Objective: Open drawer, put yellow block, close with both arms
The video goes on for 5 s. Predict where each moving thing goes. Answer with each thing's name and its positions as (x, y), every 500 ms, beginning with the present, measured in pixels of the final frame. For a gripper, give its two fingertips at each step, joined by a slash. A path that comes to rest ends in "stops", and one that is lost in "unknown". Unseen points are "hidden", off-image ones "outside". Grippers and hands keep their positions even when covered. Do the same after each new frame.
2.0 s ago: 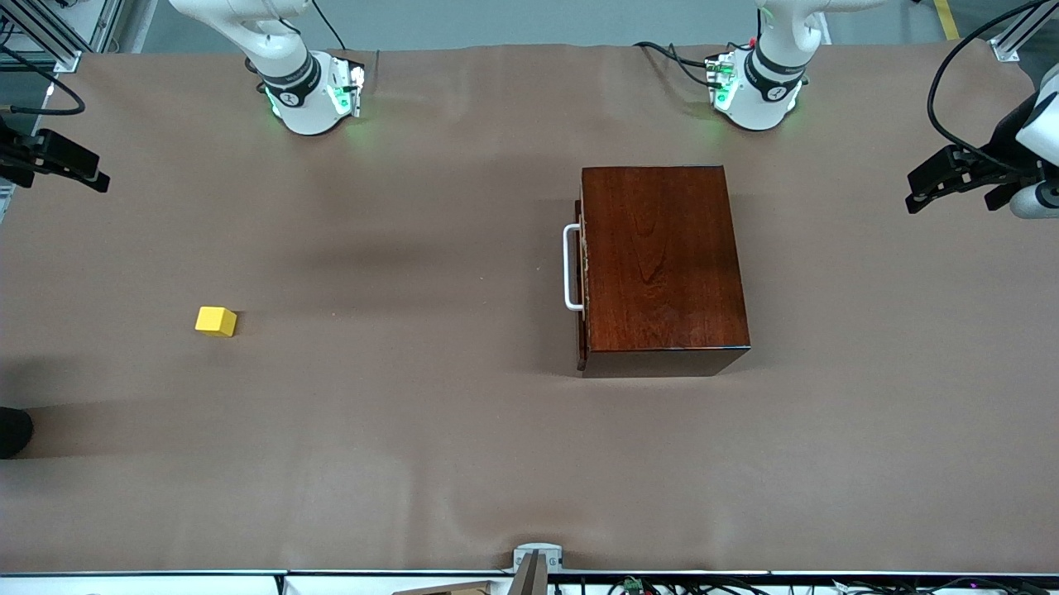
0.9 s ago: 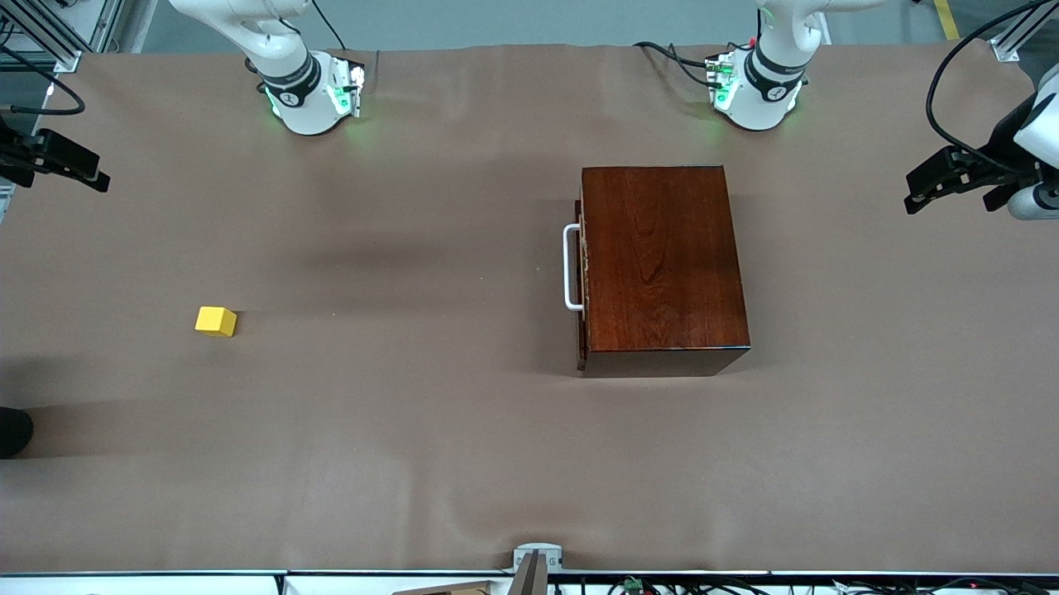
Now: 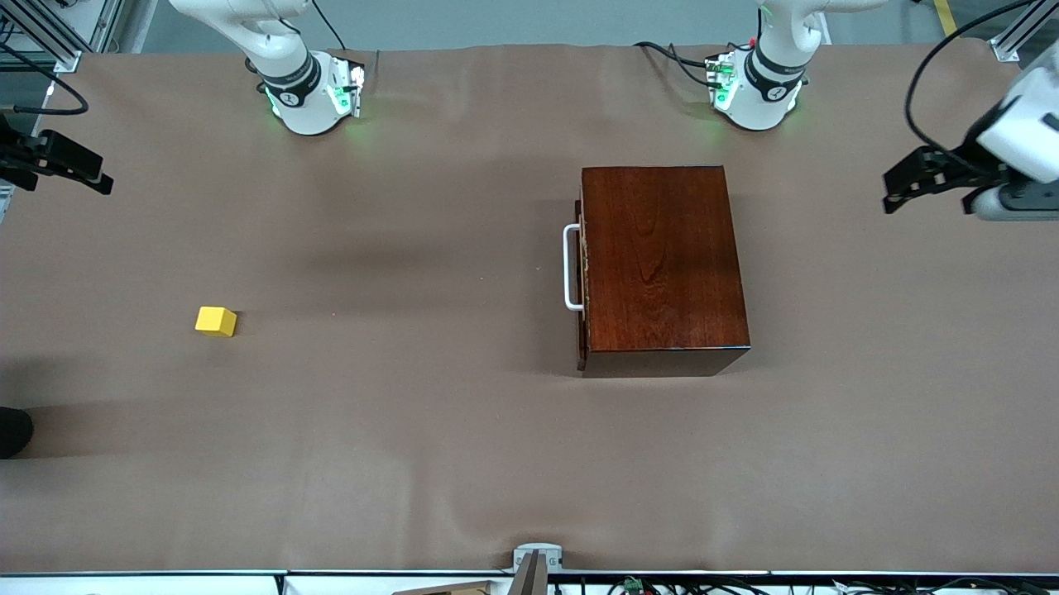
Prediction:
robot's left gripper: (887, 208)/(960, 208) (757, 226)/(826, 229) (634, 251)/(697, 249) (563, 276)/(620, 267) (517, 281)/(569, 273) (504, 274)/(553, 270) (518, 274)/(563, 272) (526, 270)/(569, 266) (529, 274)/(572, 267) (518, 282)/(561, 270) (498, 285)/(542, 272)

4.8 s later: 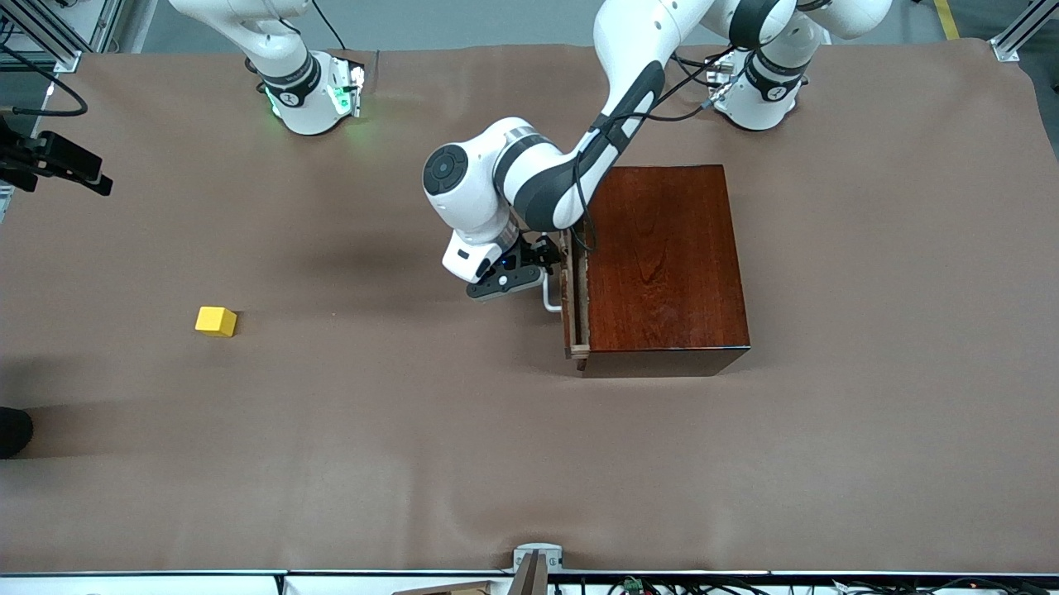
wooden drawer with white handle: (630, 269) (620, 269) (601, 269) (591, 269) (583, 269) (574, 269) stops
robot's left gripper: (505, 283)/(548, 271) (493, 286)/(537, 272) (472, 283)/(517, 272) (465, 281)/(509, 271) (456, 280)/(501, 270) (447, 278)/(492, 269) (437, 274)/(484, 265) (435, 275)/(482, 266) (425, 272)/(473, 263) (424, 265)/(474, 254) (469, 261)/(523, 243)
robot's right gripper: (38, 185)/(107, 188) (38, 185)/(107, 188) (37, 185)/(107, 189) (36, 196)/(104, 200) (22, 209)/(89, 217) (32, 244)/(93, 254) (62, 278)/(118, 289) (73, 303)/(123, 316) (107, 323)/(153, 336) (150, 325)/(192, 336) (173, 327)/(213, 337)

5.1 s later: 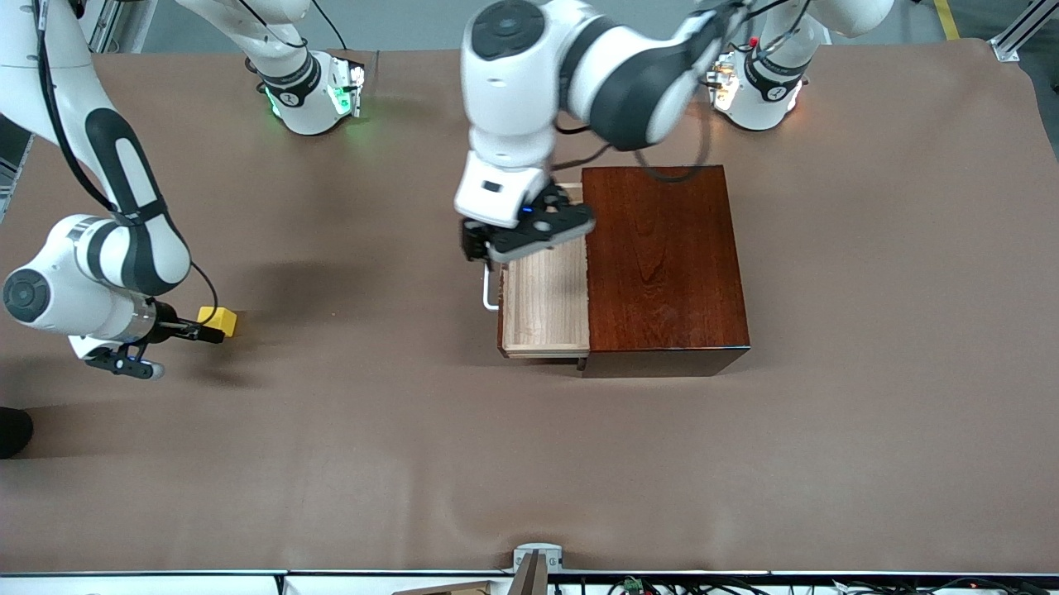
yellow block: (215, 322) (216, 322) (218, 321) (221, 318) (233, 314) (278, 313) (339, 305) (399, 290) (450, 278) (490, 270) (526, 264)
robot's left gripper: (492, 268)/(547, 247) (638, 291)/(696, 260) (809, 316)/(871, 285) (910, 296)/(983, 276) (916, 269)/(988, 257) (898, 255)/(968, 245) (897, 254)/(968, 243) (900, 252)/(971, 243) (903, 253)/(974, 244) (900, 253)/(971, 244) (908, 247)/(981, 239)
robot's right gripper: (178, 327)/(218, 336) (196, 323)/(224, 330) (197, 326)/(220, 329) (202, 324)/(225, 327) (212, 317)/(237, 323) (259, 313)/(283, 325) (319, 302)/(341, 321) (384, 282)/(400, 308) (443, 264)/(452, 293) (498, 252)/(502, 281) (517, 252)/(520, 280)

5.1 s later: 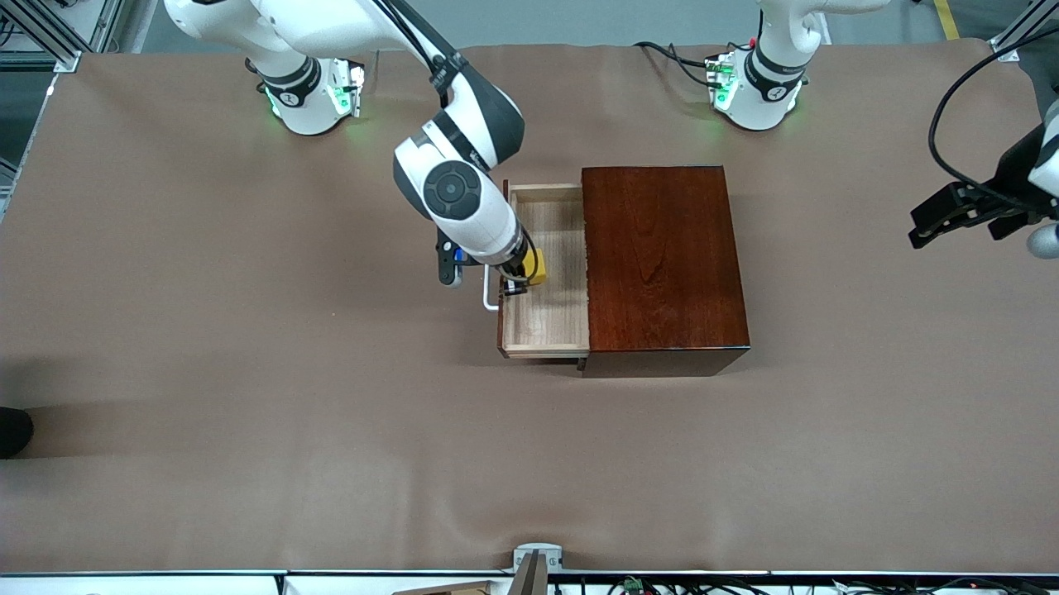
robot's left gripper: (916, 242)/(990, 234) (928, 239)/(1003, 231) (928, 239)/(1002, 231) (928, 239)/(1002, 231) (868, 237)/(942, 236) (698, 239)/(765, 238) (511, 263)/(566, 250) (430, 272)/(478, 254) (415, 286)/(459, 267) (428, 294)/(463, 268) (448, 296)/(480, 266)
robot's right gripper: (522, 254)/(524, 282) (528, 255)/(528, 282) (523, 248)/(523, 293) (490, 253)/(489, 305) (414, 269)/(423, 324) (334, 275)/(355, 329) (237, 267)/(268, 315) (165, 249)/(209, 289) (106, 220)/(161, 246) (71, 196)/(137, 207) (66, 180)/(133, 183)

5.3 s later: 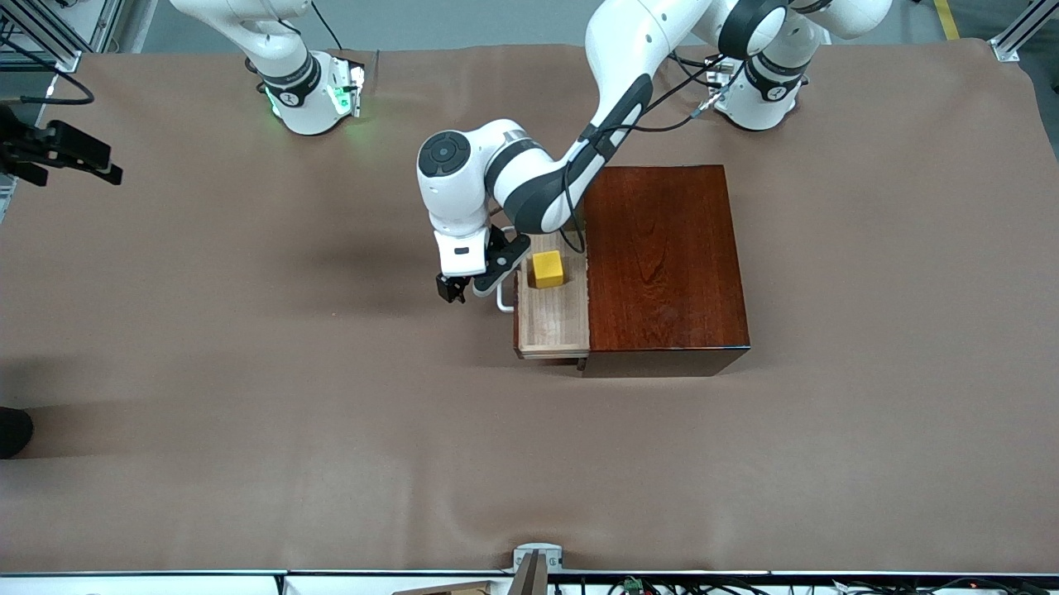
wooden drawer with white handle: (584, 269) (609, 269) (635, 269) (645, 269) stops
robot's left gripper: (460, 298)/(491, 267) (498, 300)/(525, 264) (538, 300)/(559, 260) (535, 301)/(557, 260) (546, 290)/(585, 249) (637, 269)/(691, 235) (756, 238)/(822, 217) (852, 221)/(923, 211) (872, 207)/(946, 204) (867, 190)/(941, 190) (869, 190)/(943, 191)

